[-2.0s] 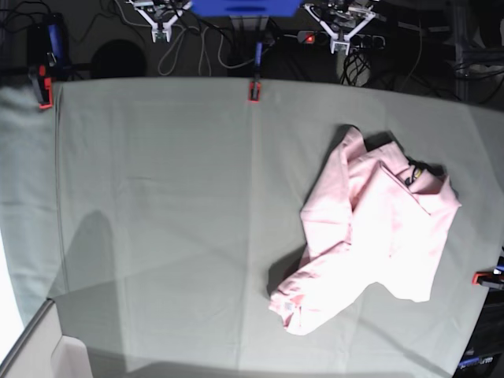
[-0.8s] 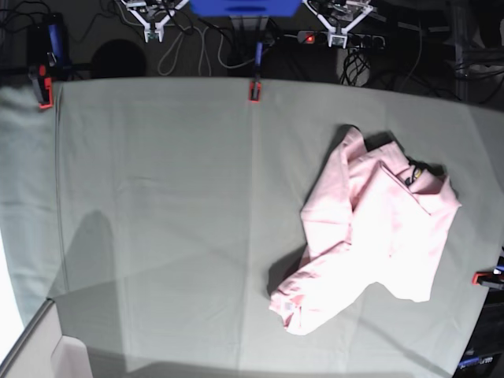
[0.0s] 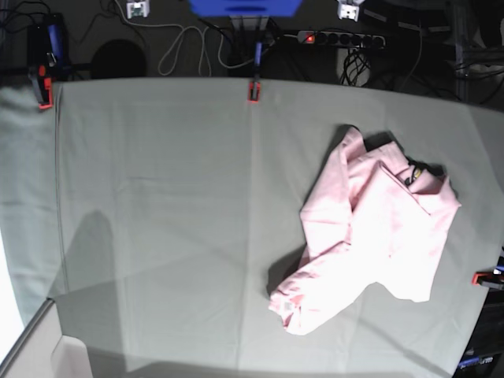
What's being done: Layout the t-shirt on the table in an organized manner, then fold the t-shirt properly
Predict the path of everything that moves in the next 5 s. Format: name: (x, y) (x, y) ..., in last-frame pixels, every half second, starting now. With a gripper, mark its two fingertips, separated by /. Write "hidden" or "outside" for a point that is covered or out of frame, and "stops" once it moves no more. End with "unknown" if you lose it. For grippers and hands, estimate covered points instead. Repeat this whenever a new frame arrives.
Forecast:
pink printed t-shirt: (368, 232) (368, 232) (368, 232) (368, 232) (368, 232) (368, 232) (368, 232) (368, 232) (368, 232) (351, 227) (329, 220)
robot's left gripper: outside (351, 36)/(350, 36) (368, 87)/(368, 87) (399, 104)/(399, 104) (446, 106)/(446, 107) (456, 102)/(436, 112) (454, 95)/(435, 104) (452, 95)/(438, 102) (452, 99)/(438, 106) (453, 104)/(438, 111) (444, 121)/(430, 130)
robot's right gripper: outside (105, 42)/(104, 42) (120, 108)/(119, 108) (242, 134)/(240, 134) (278, 177)/(277, 178) (321, 171)/(297, 181) (353, 149)/(333, 166) (346, 162)/(325, 176) (344, 158)/(323, 170) (341, 168)/(341, 169) (203, 187)/(202, 187)

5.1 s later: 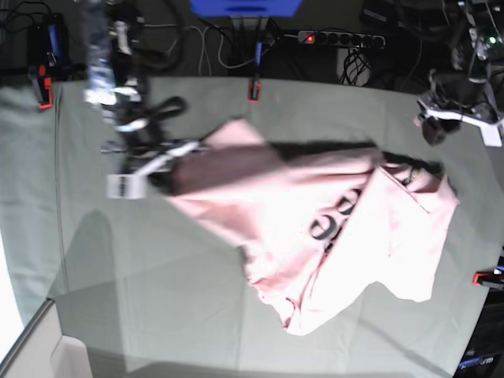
pink printed t-shirt: (325, 218) (291, 217) (288, 215) (287, 215) (290, 217) (297, 222) (303, 228) (269, 241) (189, 254) (185, 240) (187, 238)
robot's left gripper: (444, 130)/(431, 138) (411, 144)/(396, 151) (408, 194)/(385, 207) (392, 185)/(369, 202) (385, 184)/(364, 203) (375, 205)/(374, 206) outside outside outside outside (315, 365)/(292, 373)
robot's right gripper: (171, 191)/(170, 191) (114, 171)/(113, 171) (116, 157)/(115, 157) (119, 143)/(118, 142) (119, 143)/(118, 143) (121, 140)/(120, 139) (118, 137)/(118, 137) (94, 134)/(94, 134) (4, 143)/(4, 142) (20, 133)/(16, 130) (21, 149)/(10, 138)

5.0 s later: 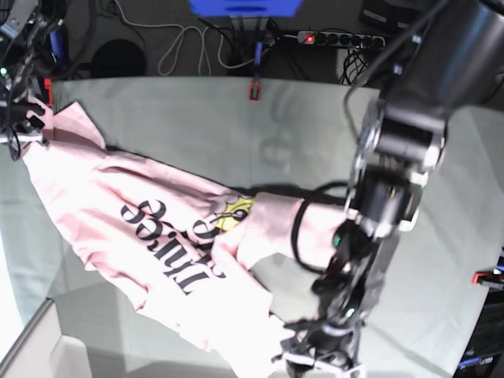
pink printed t-shirt: (187, 238) (189, 238) (189, 239) (189, 239) (189, 239) (189, 239) (189, 239) (189, 240) (187, 245) (198, 250) (203, 261)
robot's left gripper: (315, 365)/(292, 373) (313, 230)/(288, 233) (265, 211)/(238, 207) (278, 200)/(253, 197) (270, 215)/(269, 215) (269, 209)/(266, 209) (281, 207)/(254, 202) (278, 242)/(276, 242) (301, 335)/(300, 335) outside outside
robot's right gripper: (21, 149)/(10, 138) (27, 152)/(13, 136) (35, 155)/(20, 140) (39, 147)/(24, 132) (38, 151)/(23, 136) (38, 153)/(23, 138) (38, 155)/(23, 140) (36, 152)/(21, 138) (35, 152)/(20, 137) (33, 139)/(18, 125) (39, 137)/(24, 123)

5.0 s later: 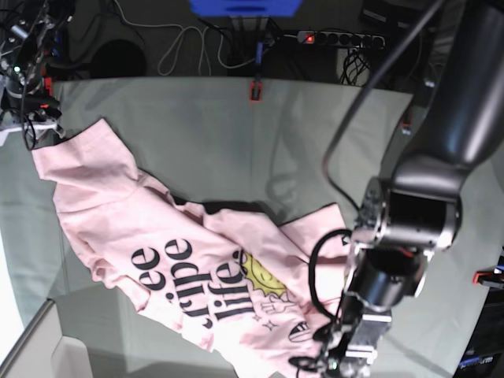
pink printed t-shirt: (203, 261) (202, 260) (202, 260) (202, 260) (207, 257) (223, 249) (267, 227) (276, 216) (276, 215) (277, 214) (275, 229)
robot's left gripper: outside (383, 304)/(361, 310) (358, 208)/(337, 216) (347, 211)/(327, 221) (320, 212)/(319, 212) (410, 212)/(409, 213) (478, 163)/(477, 163) (486, 139)/(485, 140) (485, 141)/(484, 142) (484, 140)/(484, 141) (499, 175)/(498, 176)
robot's right gripper: (39, 137)/(25, 123) (37, 144)/(22, 130) (35, 162)/(19, 149) (39, 164)/(23, 151) (38, 163)/(22, 150) (51, 156)/(35, 144) (73, 163)/(55, 153) (118, 179)/(93, 174) (134, 164)/(110, 159) (151, 162)/(147, 162) (100, 185)/(98, 185)

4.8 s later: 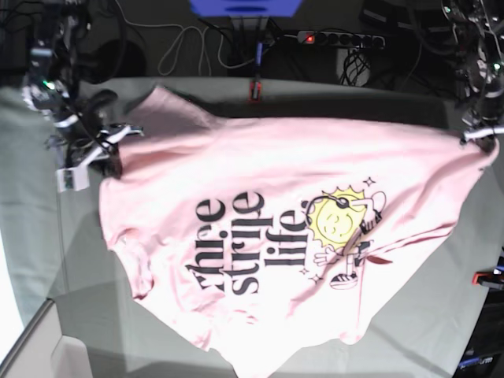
pink printed t-shirt: (277, 213) (271, 260) (268, 306) (269, 341) (243, 330) (239, 308) (236, 294) (234, 290) stops
robot's left gripper: (486, 147)/(486, 148) outside outside outside outside outside outside outside (440, 273)/(403, 300) (428, 205)/(391, 229) (413, 223)/(374, 243)
robot's right gripper: (116, 172)/(114, 173) (55, 219)/(53, 219) (25, 318)/(22, 317) outside outside outside outside outside (87, 334)/(59, 325) (88, 257)/(62, 248) (95, 226)/(78, 221)

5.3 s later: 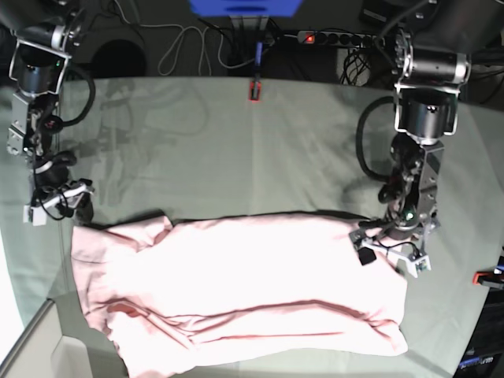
pink printed t-shirt: (232, 287) (232, 287) (236, 285) (241, 281) (243, 279) (244, 279) (243, 274) (239, 264) (240, 314) (218, 334) (201, 339)
robot's left gripper: (408, 238)/(368, 256) (403, 227)/(373, 240) (389, 232)/(388, 233) (427, 224)/(426, 225) (426, 221)/(425, 222) (426, 221)/(425, 222) (448, 244)/(447, 244) (454, 225)/(453, 226) (445, 338)/(444, 339) outside (463, 353)/(462, 353)
robot's right gripper: (89, 219)/(73, 214) (71, 224)/(57, 218) (78, 240)/(63, 233) (101, 233)/(86, 226) (124, 226)/(107, 223) (116, 234)/(115, 234) (91, 233)/(89, 233) (34, 222)/(32, 222) (7, 310)/(6, 310) outside outside

